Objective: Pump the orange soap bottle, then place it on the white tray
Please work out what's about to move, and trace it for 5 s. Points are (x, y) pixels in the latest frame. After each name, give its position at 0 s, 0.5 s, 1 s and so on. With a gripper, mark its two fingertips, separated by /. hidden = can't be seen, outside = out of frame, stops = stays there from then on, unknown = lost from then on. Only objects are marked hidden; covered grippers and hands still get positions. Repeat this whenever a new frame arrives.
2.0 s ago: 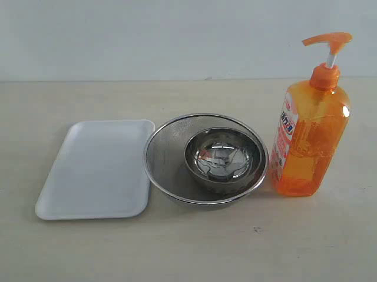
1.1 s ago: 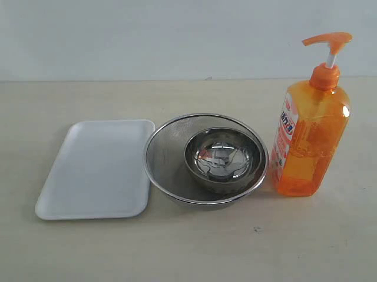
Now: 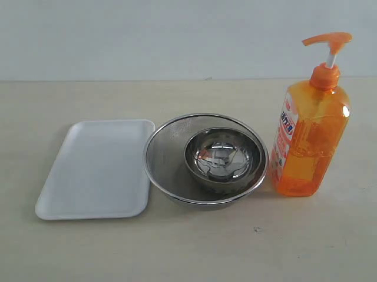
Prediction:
robot's right gripper: outside outside outside outside (349, 89)/outside (304, 132)/(342, 128) (285, 137)/(318, 137) (290, 138)/(324, 136) (286, 150)/(336, 142) (307, 156)/(358, 151) (313, 138)/(375, 136)

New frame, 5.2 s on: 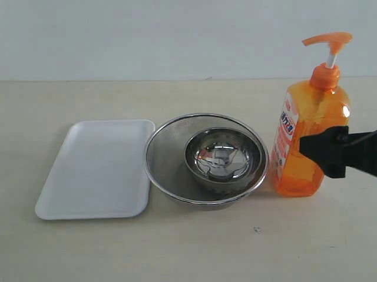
robot's right gripper: (304, 143)/(365, 141) (295, 142)/(352, 134) (290, 138)/(346, 131) (281, 135)/(334, 128) (290, 139)/(329, 133) (290, 140)/(327, 133) (290, 140)/(326, 133) (288, 140)/(323, 133) (302, 136)/(338, 125) (297, 137)/(336, 120) (296, 138)/(333, 117)

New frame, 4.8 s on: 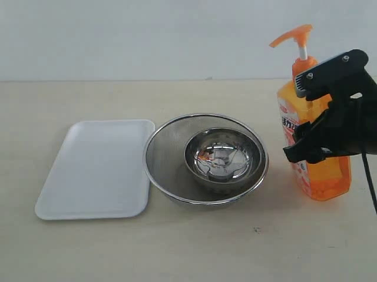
orange soap pump bottle: (312, 127) (301, 130) (300, 130) (298, 130) (298, 130) (299, 130) (298, 129) (298, 128) (298, 125) (297, 126) (299, 130)
robot's left gripper: outside outside outside outside outside (42, 32)/(43, 31) (159, 18)/(160, 18) (218, 38)/(219, 38) (226, 32)/(228, 32) (247, 41)/(249, 40) (246, 43)/(248, 43)
robot's right gripper: (301, 137)/(339, 119) (287, 140)/(322, 116) (286, 140)/(320, 115) (285, 140)/(317, 114) (285, 139)/(317, 113) (285, 139)/(318, 113) (285, 138)/(318, 111) (287, 137)/(319, 109) (286, 133)/(319, 105) stops

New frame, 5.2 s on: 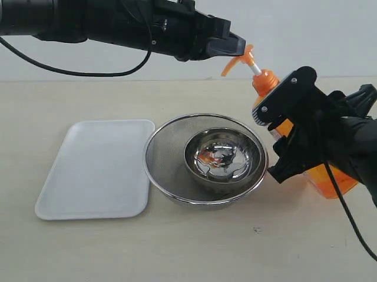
robot's left gripper: (246, 50)/(248, 50) (255, 63)/(257, 63) (236, 29)/(239, 29) (235, 47)/(237, 47) (248, 48)/(250, 48) (249, 58)/(251, 59) (243, 35)/(245, 36) (227, 43)/(229, 43) (236, 46)/(238, 46) (240, 52)/(242, 52) (248, 54)/(250, 55)

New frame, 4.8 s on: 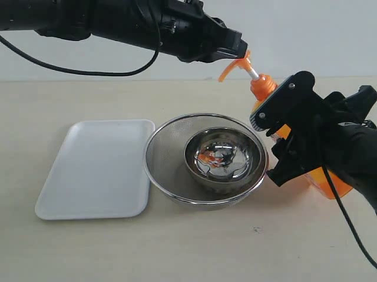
robot's left gripper: (246, 53)/(248, 54) (253, 62)/(255, 63) (226, 44)/(229, 45) (232, 51)/(234, 53) (230, 58)/(231, 60) (236, 59)/(237, 61) (246, 73)/(247, 75) (237, 42)/(238, 44) (235, 47)/(237, 49) (236, 57)/(237, 58) (238, 56)/(239, 58)

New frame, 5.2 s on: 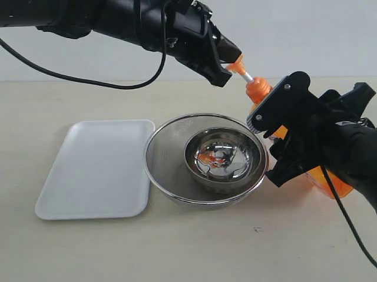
orange soap pump bottle: (295, 135) (295, 135) (295, 134) (295, 131) (296, 129) (296, 127) (296, 126) (296, 125) (295, 125) (298, 124) (301, 123)
robot's left gripper: (240, 56)/(241, 58) (241, 56)/(242, 57) (249, 73)/(251, 75) (204, 23)/(206, 25) (41, 95)/(44, 98) (13, 177)/(15, 181) outside outside stops
robot's right gripper: (281, 138)/(311, 108) (281, 138)/(311, 108) (279, 137)/(310, 107) (281, 135)/(313, 105) (279, 131)/(314, 104) (279, 129)/(315, 104) (279, 126)/(317, 103) (279, 125)/(317, 102) (278, 124)/(317, 103) (280, 122)/(320, 104) (287, 117)/(331, 108)

